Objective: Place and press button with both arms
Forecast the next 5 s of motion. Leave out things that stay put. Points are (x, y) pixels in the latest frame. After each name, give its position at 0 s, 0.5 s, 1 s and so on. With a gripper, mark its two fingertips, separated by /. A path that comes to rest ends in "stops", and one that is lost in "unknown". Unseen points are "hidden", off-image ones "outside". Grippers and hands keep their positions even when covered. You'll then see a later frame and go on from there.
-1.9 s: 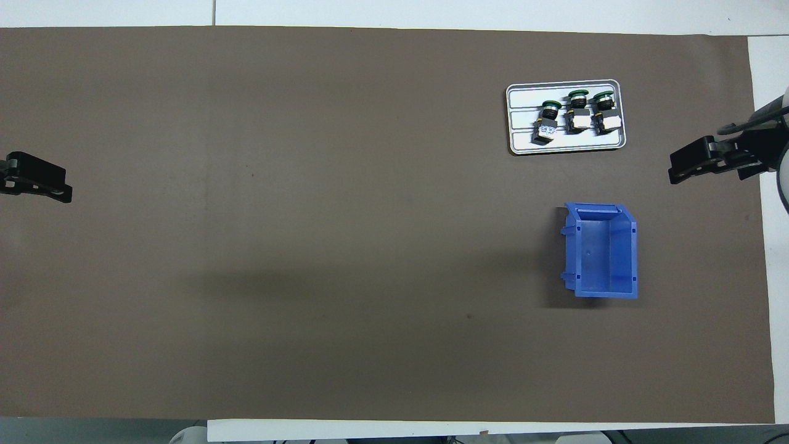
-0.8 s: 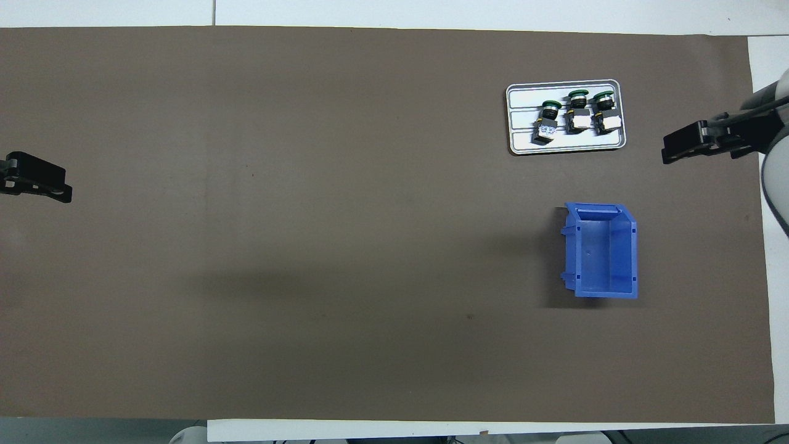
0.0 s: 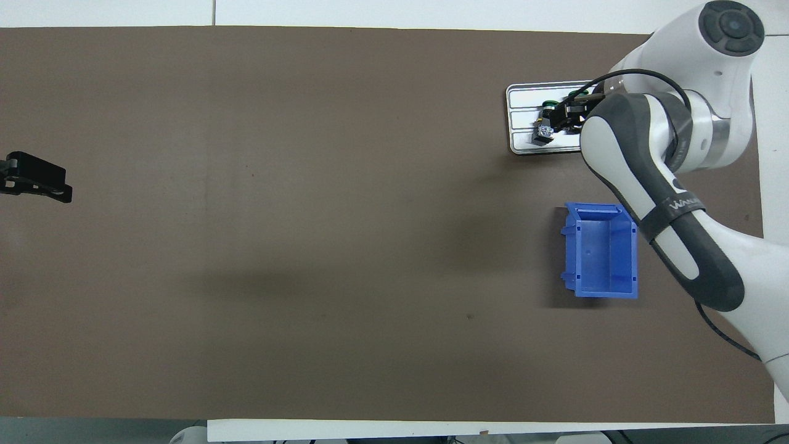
green push button: (546, 122) (546, 122) (546, 122) (546, 122) (546, 122) hidden hidden hidden hidden hidden (345, 211)
robot's right gripper: (597, 122)/(555, 126) (573, 123)/(535, 127) (568, 120)/(533, 123) (565, 122)/(530, 124) (557, 126)/(535, 127) (559, 127)/(539, 128) (456, 153)/(435, 156) (386, 195)/(366, 199) (365, 200)/(348, 188) (355, 213)/(343, 197) (346, 217)/(335, 196)

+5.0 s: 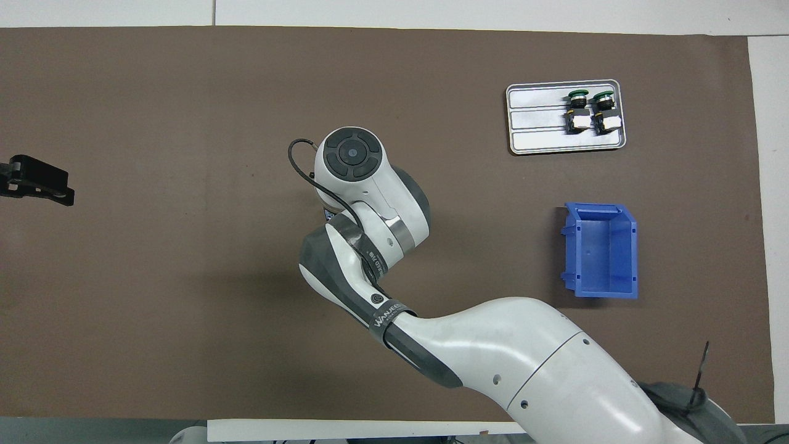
robot's left gripper: (63, 197)/outside (58, 198)/outside (62, 198)/outside (125, 197)/(89, 256) (208, 193)/(197, 252) (292, 191)/(291, 242) (337, 188)/(343, 231) (343, 179)/(352, 219) (347, 186)/(358, 224) (351, 194)/(358, 220) (352, 198)/(356, 212)
robot's right gripper: (346, 217)/(334, 195) (430, 158)/(393, 119) (643, 117)/(583, 107) (751, 145)/(683, 143) (736, 188)/(670, 190) (735, 191)/(670, 196) stops

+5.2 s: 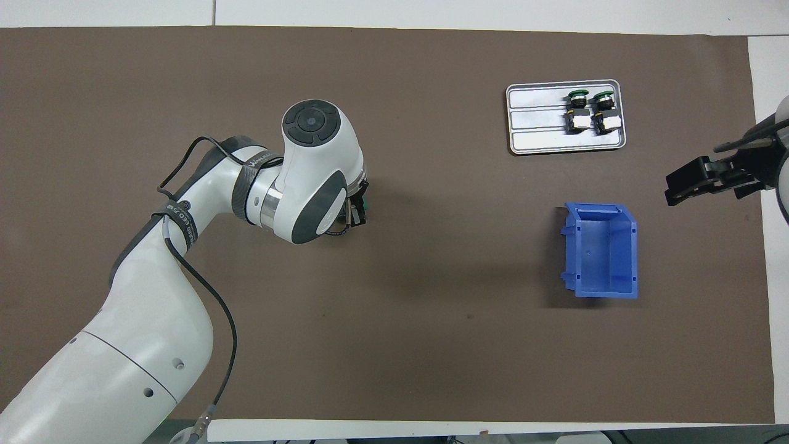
green push button: (349, 207) (373, 201) (383, 180) (380, 175) (378, 187) (375, 199) (372, 205) (368, 208) stops
robot's left gripper: (355, 195)/(358, 209) (378, 192)/(380, 207) (389, 171)/(391, 186) (381, 164)/(384, 180) (380, 169)/(384, 185) (378, 184)/(382, 200) (373, 193)/(377, 209) (371, 194)/(376, 214) (364, 188)/(372, 220) (352, 175)/(365, 218) (348, 173)/(363, 218)

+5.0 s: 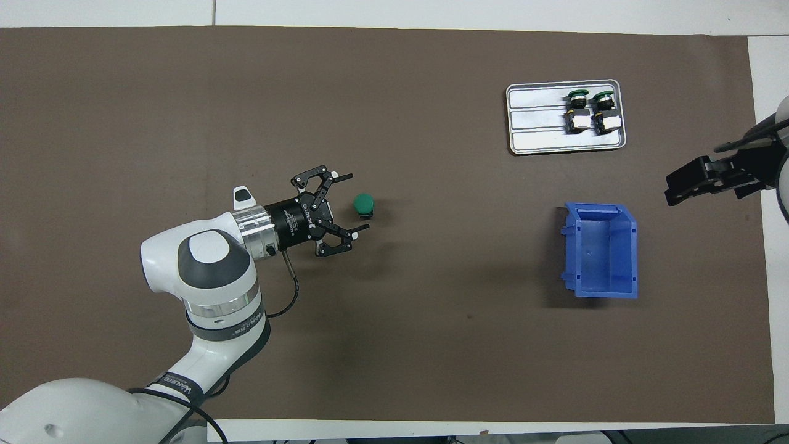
robot's left gripper: (348, 174)/(363, 219) (360, 187)/(368, 234) (360, 187)/(359, 233) (351, 179)/(346, 224) (357, 187)/(333, 225) (343, 177)/(316, 199) (354, 189)/(350, 192) (363, 197)/(361, 199) (365, 197)/(362, 198) (366, 197)/(364, 199) (351, 187)/(347, 189)

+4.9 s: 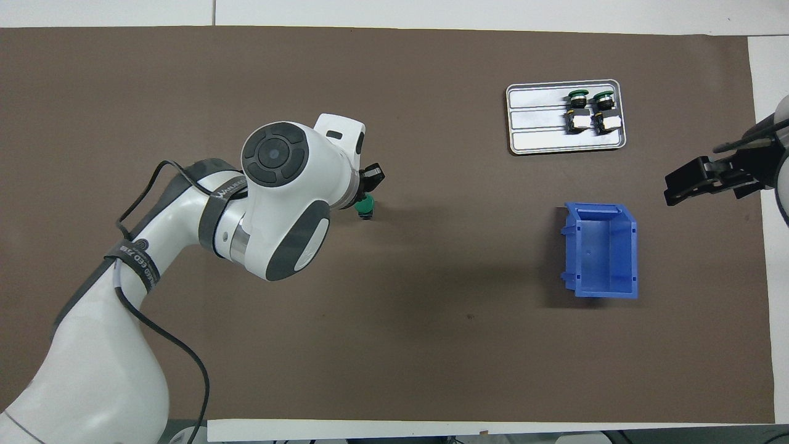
robot's left gripper: (360, 192)/(357, 194) (295, 169)/(276, 180) (166, 160)/(114, 186) (57, 175)/outside (19, 169)/outside (34, 167)/outside (37, 169)/outside (47, 169)/outside (60, 171)/outside stops
robot's right gripper: (736, 191)/(671, 197) (736, 190)/(671, 197) (736, 190)/(671, 197) (736, 190)/(671, 197) (679, 172)/(615, 176) (454, 206)/(396, 195) (379, 224)/(331, 215) (385, 207)/(340, 200) (387, 203)/(345, 197) (378, 205)/(357, 203) (450, 159)/(431, 160)

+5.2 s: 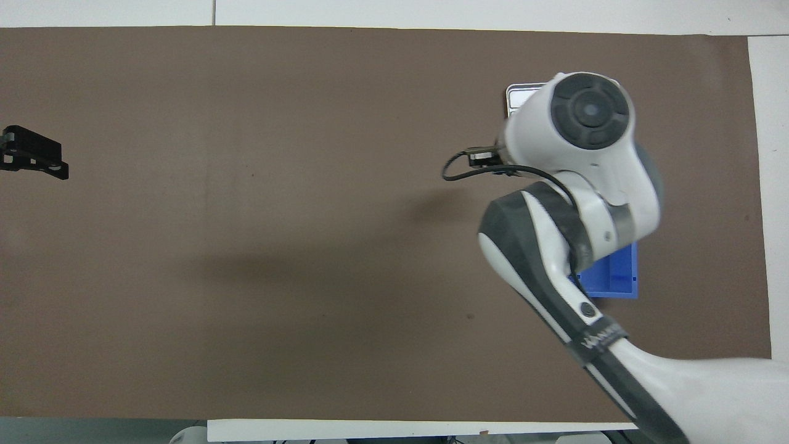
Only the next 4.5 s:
robot's left gripper: (58, 171)/outside (58, 171)/outside (58, 171)/outside (60, 171)/outside (72, 172)/(2, 181) (79, 172)/(8, 180) (75, 175)/(5, 183) (73, 175)/(2, 184) (69, 175)/outside (64, 174)/outside
robot's right gripper: (510, 159)/(490, 161) (610, 200)/(590, 203) (624, 218)/(605, 220) (616, 226)/(599, 228) (614, 228)/(597, 230) (623, 222)/(593, 226) (662, 205)/(618, 211) (783, 199)/(711, 204) (772, 188)/(702, 195) (775, 186)/(705, 192)

